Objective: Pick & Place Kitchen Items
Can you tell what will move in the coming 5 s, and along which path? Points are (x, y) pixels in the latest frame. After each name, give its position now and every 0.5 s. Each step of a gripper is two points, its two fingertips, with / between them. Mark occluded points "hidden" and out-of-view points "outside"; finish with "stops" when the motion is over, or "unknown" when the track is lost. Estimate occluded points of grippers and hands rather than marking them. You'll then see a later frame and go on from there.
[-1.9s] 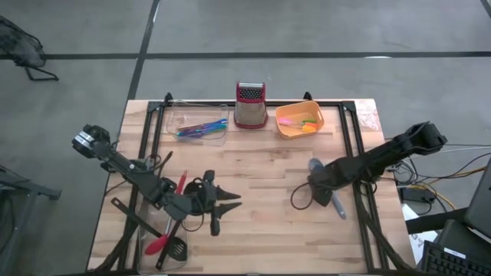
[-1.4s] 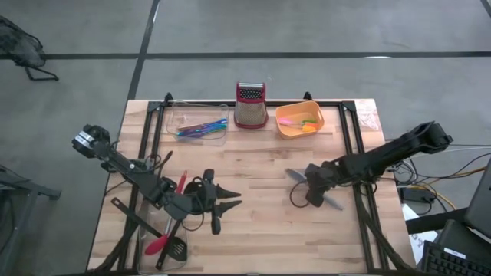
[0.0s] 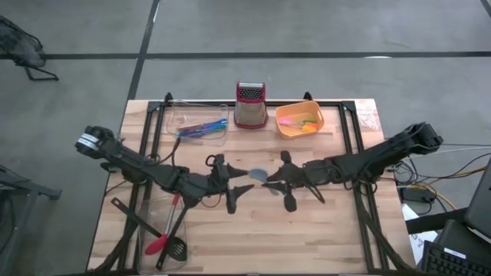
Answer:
grey-blue serving spoon: (263, 180) (251, 184) (248, 185) (228, 188) (183, 214) (170, 223) (170, 228) (173, 231) stops
robot's left gripper: (250, 172)/(254, 184) (255, 174)/(257, 187) (254, 184)/(255, 187) (235, 187)/(236, 189) (187, 208)/(188, 210) (174, 218)/(176, 220) (174, 223)/(176, 224) (173, 224)/(177, 227) (174, 221)/(181, 229) (185, 212)/(189, 220) (221, 203)/(221, 203)
robot's right gripper: (262, 184)/(262, 182) (248, 188)/(248, 186) (248, 188)/(248, 186) (249, 190)/(249, 183) (252, 194)/(251, 182) (256, 195)/(255, 182) (256, 196)/(254, 181) (256, 195)/(255, 182) (256, 195)/(255, 182) (256, 191)/(255, 185) (254, 188)/(254, 188)

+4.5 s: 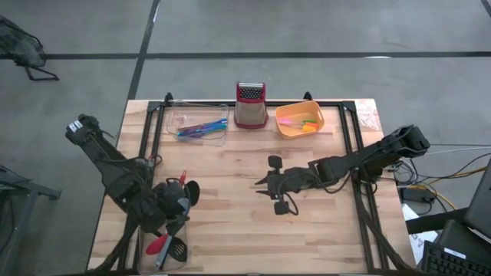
robot's left gripper: (185, 212)/(189, 220) (221, 203)/(221, 203) (237, 178)/(237, 178) (218, 168)/(217, 168) (200, 167)/(200, 167) (195, 167)/(195, 167) (190, 168)/(190, 169) stops
robot's right gripper: (256, 191)/(255, 185) (254, 188)/(254, 188) (264, 172)/(264, 172) (284, 162)/(284, 162) (297, 156)/(297, 156) (300, 155)/(300, 155) (303, 155)/(303, 155) (305, 158)/(305, 158) stops

